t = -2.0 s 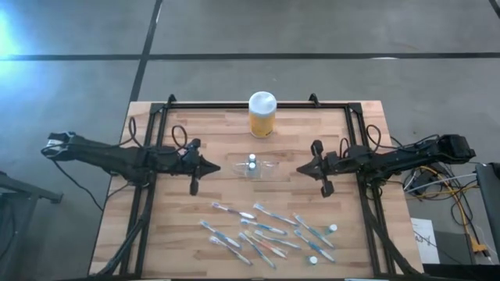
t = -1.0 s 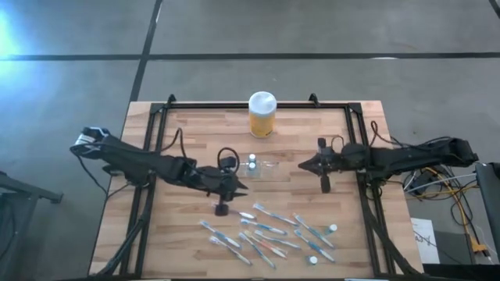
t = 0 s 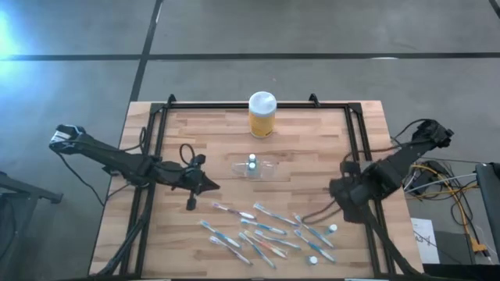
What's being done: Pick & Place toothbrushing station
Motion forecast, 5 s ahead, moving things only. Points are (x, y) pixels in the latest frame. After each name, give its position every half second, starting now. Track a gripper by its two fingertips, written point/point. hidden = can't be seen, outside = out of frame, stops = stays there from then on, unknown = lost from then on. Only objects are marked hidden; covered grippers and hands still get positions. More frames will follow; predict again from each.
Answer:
small teal mouthwash bottle: (330, 230) (330, 230) hidden hidden hidden hidden hidden (305, 201) (292, 180) (280, 165) (270, 163)
robot's right gripper: (339, 200)/(339, 195) (341, 224)/(337, 211) (336, 231)/(330, 219) (337, 235)/(331, 224) (335, 233)/(331, 225) (335, 232)/(332, 227) (333, 231)/(330, 227) (310, 200)/(308, 195) (294, 174)/(293, 169) (286, 166)/(285, 161) (278, 164)/(278, 159)

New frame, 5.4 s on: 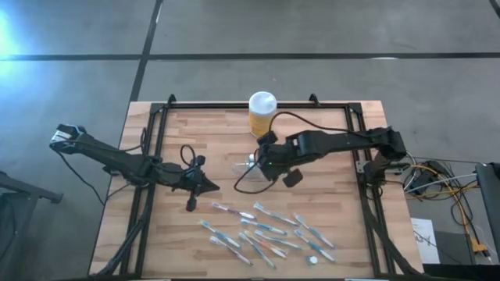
robot's right gripper: (270, 164)/(268, 160) (265, 160)/(262, 156) (265, 161)/(262, 157) (265, 162)/(262, 158) (265, 160)/(262, 157) (266, 160)/(263, 157) (264, 158)/(261, 155) (266, 157)/(263, 154) (264, 159)/(261, 157) (262, 157)/(256, 153) (266, 149)/(259, 142)

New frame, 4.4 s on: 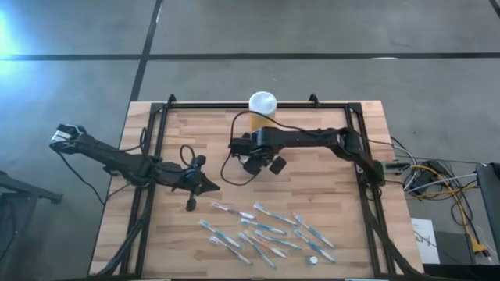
robot's left gripper: (220, 188)/(220, 189) (220, 188)/(220, 189) (220, 188)/(220, 188) (220, 187)/(220, 188) (220, 185)/(220, 185) (220, 183)/(220, 183) (219, 186)/(219, 186) (219, 186)/(219, 186) (220, 171)/(220, 171) (220, 178)/(220, 179) (220, 178)/(220, 178)
robot's right gripper: (261, 158)/(257, 155) (265, 152)/(258, 145) (264, 146)/(259, 137) (285, 150)/(284, 144) (290, 170)/(290, 170) (292, 174)/(292, 174) (292, 173)/(292, 172) (293, 178)/(293, 178) (296, 188)/(296, 188) (299, 186)/(299, 186) (312, 182)/(312, 181)

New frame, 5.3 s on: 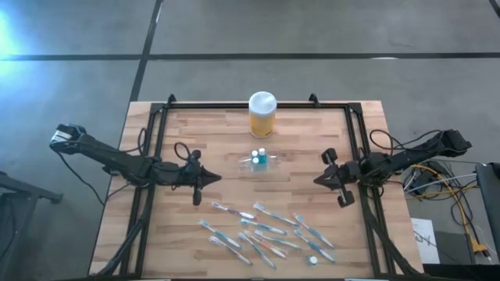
small teal mouthwash bottle: (312, 261) (312, 261) (312, 261) (312, 261) hidden hidden hidden hidden hidden hidden (277, 180)
robot's left gripper: (221, 177)/(221, 177) (227, 180)/(227, 180) (228, 183)/(228, 184) (228, 185)/(228, 185) (228, 186)/(228, 187) (228, 186)/(228, 187) (228, 186)/(228, 187) (228, 186)/(228, 187) (228, 186)/(228, 187) (228, 186)/(228, 187) (229, 180)/(229, 181)
robot's right gripper: (314, 181)/(314, 181) (310, 184)/(310, 183) (314, 192)/(314, 192) (324, 239)/(322, 230) (317, 268)/(311, 252) (313, 268)/(309, 253) (317, 268)/(312, 254) (315, 268)/(311, 254) (313, 265)/(310, 256) (310, 259)/(308, 254) (279, 182)/(279, 177)

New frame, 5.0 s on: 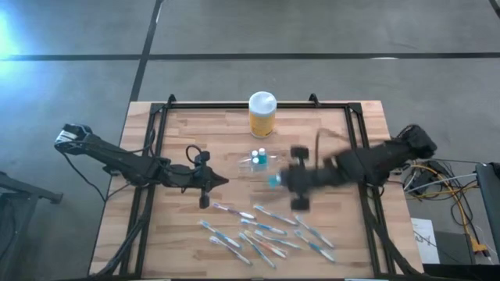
small teal mouthwash bottle: (277, 180) (269, 142) hidden hidden hidden hidden hidden hidden hidden (262, 151) (262, 151)
robot's right gripper: (279, 182)/(279, 177) (268, 155)/(268, 151) (262, 154)/(262, 150) (262, 154)/(262, 150) (262, 154)/(263, 150) (261, 155)/(262, 151) (262, 159)/(262, 156) (261, 161)/(261, 153) (264, 160)/(265, 150) (272, 152)/(272, 141) (289, 145)/(290, 142)

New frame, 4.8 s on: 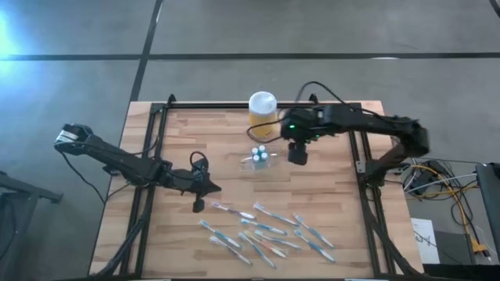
robot's left gripper: (222, 189)/(222, 189) (221, 175)/(221, 176) (224, 173)/(225, 174) (231, 170)/(232, 170) (235, 168)/(235, 168) (237, 165)/(237, 165) (240, 177)/(240, 178) (224, 203)/(224, 204) (225, 203)/(222, 214) stops
robot's right gripper: (288, 146)/(289, 138) (294, 145)/(294, 145) (297, 144)/(297, 144) (285, 151)/(285, 151) (280, 159)/(280, 159) (278, 162)/(278, 162) (283, 166)/(283, 166) (283, 181)/(283, 181) (282, 180)/(282, 176) stops

